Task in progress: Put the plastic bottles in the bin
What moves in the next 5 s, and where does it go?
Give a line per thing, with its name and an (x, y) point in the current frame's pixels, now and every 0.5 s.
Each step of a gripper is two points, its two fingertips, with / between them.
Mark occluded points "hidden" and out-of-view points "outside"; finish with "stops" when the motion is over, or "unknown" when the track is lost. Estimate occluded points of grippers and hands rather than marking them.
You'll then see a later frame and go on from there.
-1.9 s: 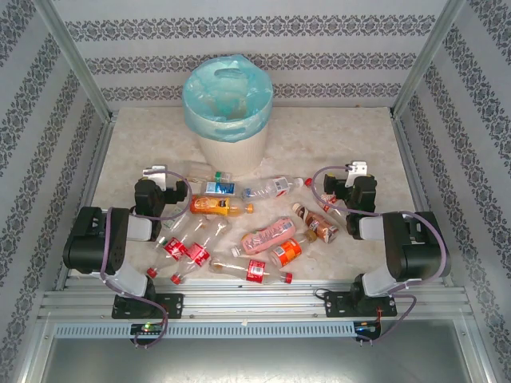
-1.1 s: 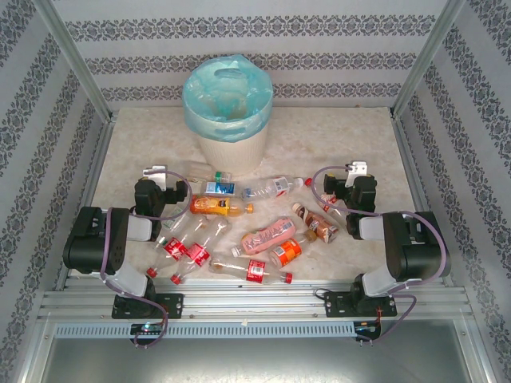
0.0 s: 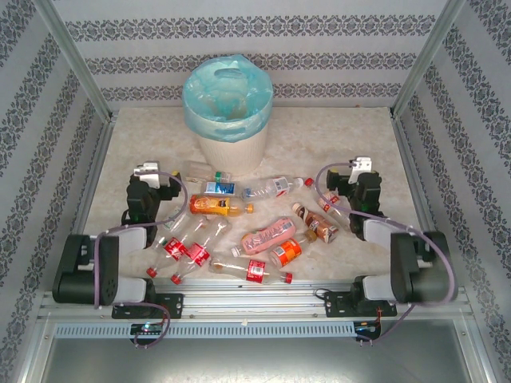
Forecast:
clear water bottle with white cap: (271, 188) (271, 188) (271, 188) (271, 188) (271, 188) (271, 188) (271, 187) (271, 179) (274, 167) (276, 158) (277, 155)
robot's left gripper: (147, 172)/(173, 172) (132, 142)/(158, 139) (227, 133)/(249, 149) (263, 164)/(277, 184) (262, 177)/(273, 196) (258, 183)/(268, 200) (258, 185)/(264, 197) (256, 173)/(263, 186) (259, 168)/(266, 182) (262, 161)/(269, 176) (264, 156)/(271, 171)
robot's right gripper: (334, 170)/(362, 171) (336, 163)/(363, 166) (321, 172)/(345, 174) (325, 168)/(351, 170) (328, 168)/(355, 170) (328, 169)/(356, 172) (328, 169)/(356, 171) (329, 169)/(355, 172) (324, 158)/(342, 161) (314, 138)/(326, 141) (307, 127)/(313, 131)

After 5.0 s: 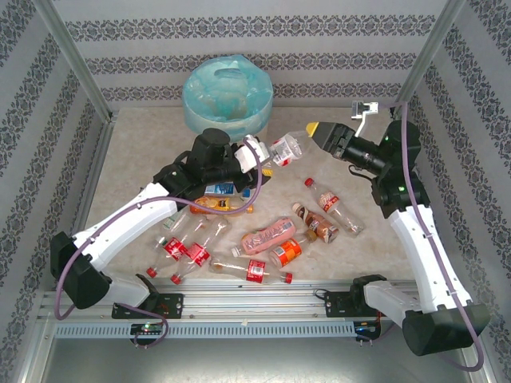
clear water bottle with white cap: (277, 155) (276, 156) (274, 159) (267, 142) (255, 96) (242, 72) (234, 83) (233, 104) hidden hidden hidden
robot's left gripper: (264, 156)/(271, 171) (265, 157)/(271, 172) (264, 159)/(270, 174) (262, 162)/(268, 177) (244, 139)/(265, 170) (183, 93)/(219, 111) (178, 109)/(208, 118) (181, 123)/(210, 131) (179, 122)/(208, 130) (181, 123)/(208, 131) (233, 139)/(254, 160)
robot's right gripper: (307, 127)/(313, 131) (304, 135)/(311, 136) (299, 138)/(308, 137) (298, 136)/(304, 135) (289, 108)/(296, 106) (252, 27)/(263, 23) (231, 66)/(239, 62) (223, 88)/(232, 83) (208, 77)/(226, 67) (214, 67)/(232, 57) (283, 108)/(303, 100)

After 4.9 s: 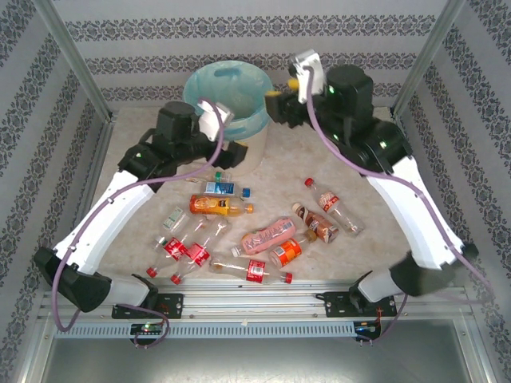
cola bottle with red label: (249, 271) (249, 271) (249, 271) (249, 271) (249, 271) (249, 271) (249, 271) (250, 270) (254, 242) (260, 202) (265, 173)
short bottle with orange label: (291, 249) (291, 249) (291, 249) (291, 249) (291, 249) (291, 249) (293, 251) (294, 253) (297, 256) stops
robot's left gripper: (222, 128)/(245, 146) (250, 232)/(249, 262) (235, 255)/(228, 281) (234, 255)/(228, 277) (237, 256)/(230, 276) (240, 260)/(233, 279) (241, 261)/(234, 280) (242, 260)/(237, 273) (246, 241)/(244, 255) (255, 203)/(258, 216) (259, 175)/(265, 184)
robot's right gripper: (269, 94)/(289, 84) (322, 163)/(341, 159) (324, 163)/(344, 159) (320, 162)/(340, 159) (319, 162)/(339, 159) (319, 162)/(339, 160) (316, 163)/(335, 161) (312, 162)/(330, 160) (309, 157)/(327, 155) (305, 152)/(323, 150) (310, 155)/(328, 151)

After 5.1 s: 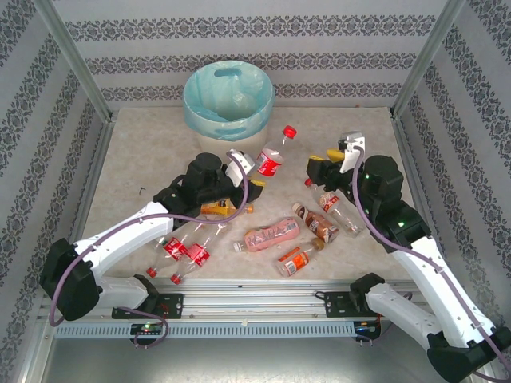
cola bottle with red label: (266, 168) (266, 171) (267, 175) (265, 176) (263, 175) (261, 164) (250, 117) (241, 104) (238, 100) (241, 107) (242, 105)
robot's left gripper: (258, 175)/(264, 184) (262, 180)/(267, 189) (261, 183)/(266, 193) (260, 184)/(264, 193) (256, 182)/(261, 192) (255, 181)/(260, 191) (198, 149)/(228, 173) (176, 129)/(208, 140) (178, 132)/(208, 140) stops
robot's right gripper: (309, 157)/(326, 153) (291, 153)/(305, 146) (287, 140)/(298, 136) (287, 140)/(296, 137) (280, 138)/(292, 134) (278, 141)/(283, 139) (273, 65)/(281, 62) (233, 36)/(243, 30) (226, 73)/(234, 68) (233, 78)/(241, 74) (233, 77)/(241, 73)

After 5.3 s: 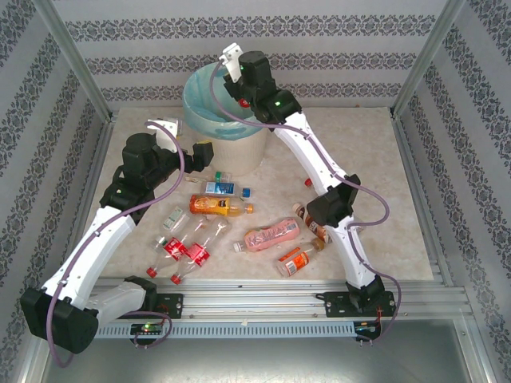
cola bottle with red label: (244, 102) (246, 113) (248, 114) (241, 115) (226, 116) stops
robot's left gripper: (180, 135)/(209, 142) (180, 136)/(209, 143) (181, 136)/(210, 143) (181, 137)/(210, 143) (179, 136)/(209, 143) (190, 137)/(215, 145) (236, 166)/(254, 185) (273, 183)/(291, 197) (276, 182)/(295, 194) (274, 181)/(293, 194) (273, 179)/(292, 192)
robot's right gripper: (232, 74)/(240, 68) (238, 87)/(245, 83) (239, 89)/(252, 82) (238, 68)/(249, 62) (224, 89)/(232, 85) (236, 75)/(247, 70) (314, 132)/(328, 129) (338, 172)/(357, 174) (322, 196)/(345, 197) (319, 203)/(340, 202) (327, 195)/(343, 194)

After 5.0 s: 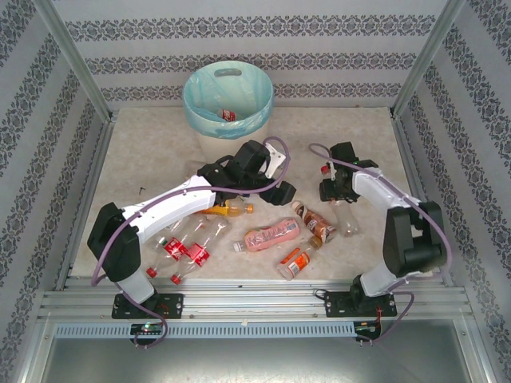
cola bottle with pale red label: (339, 203) (343, 177) (329, 176) (316, 175) (301, 170) (279, 147) (257, 124) (238, 100) (225, 73) (216, 72) (216, 93)
robot's left gripper: (273, 179)/(292, 192) (272, 161)/(292, 175) (276, 143)/(296, 157) (272, 141)/(291, 156) (279, 143)/(291, 157) (283, 148)/(288, 156) (274, 139)/(278, 143) (218, 62)/(223, 63) (194, 31)/(201, 31) (208, 52)/(215, 54) (213, 76)/(220, 78)
robot's right gripper: (327, 196)/(343, 194) (331, 168)/(348, 165) (327, 167)/(343, 163) (311, 174)/(325, 167) (294, 175)/(305, 164) (280, 180)/(290, 169) (276, 179)/(297, 159) (301, 161)/(332, 141) (304, 163)/(336, 145) (310, 164)/(343, 148) (307, 166)/(339, 149)

